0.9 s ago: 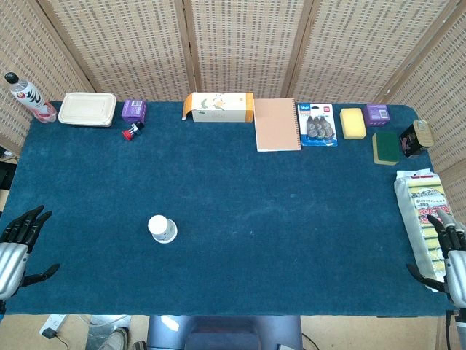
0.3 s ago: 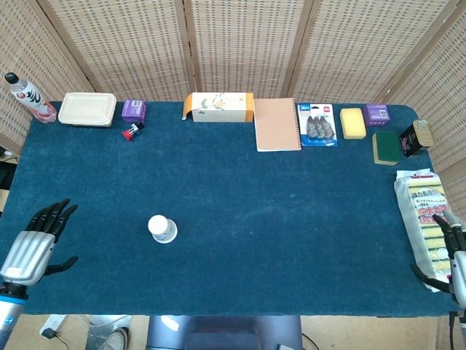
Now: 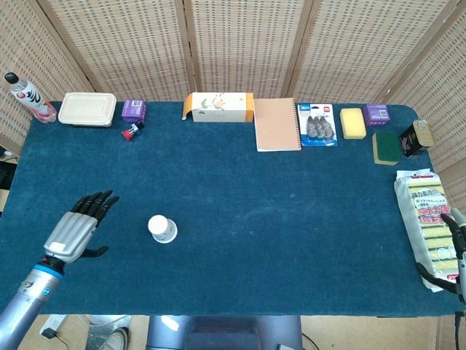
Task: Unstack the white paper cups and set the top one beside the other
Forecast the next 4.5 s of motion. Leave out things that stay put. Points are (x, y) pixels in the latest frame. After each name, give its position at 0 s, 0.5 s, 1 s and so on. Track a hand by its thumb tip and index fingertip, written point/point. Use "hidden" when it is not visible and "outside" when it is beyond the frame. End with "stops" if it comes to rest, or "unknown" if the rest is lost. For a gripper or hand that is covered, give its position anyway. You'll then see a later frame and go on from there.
white paper cup: (162, 228) (162, 228) (162, 228) (162, 228) (160, 225) (145, 217) (130, 219) (132, 223) (134, 224) (137, 226)
left robot hand: (108, 248)/(119, 197) (138, 241)/(152, 201) (149, 239)/(162, 205) (154, 236)/(163, 212) (151, 234)/(160, 211) (135, 228)/(142, 202) (120, 229)/(126, 204) (123, 231)/(129, 207) (127, 232)/(132, 204) (129, 233)/(135, 192)

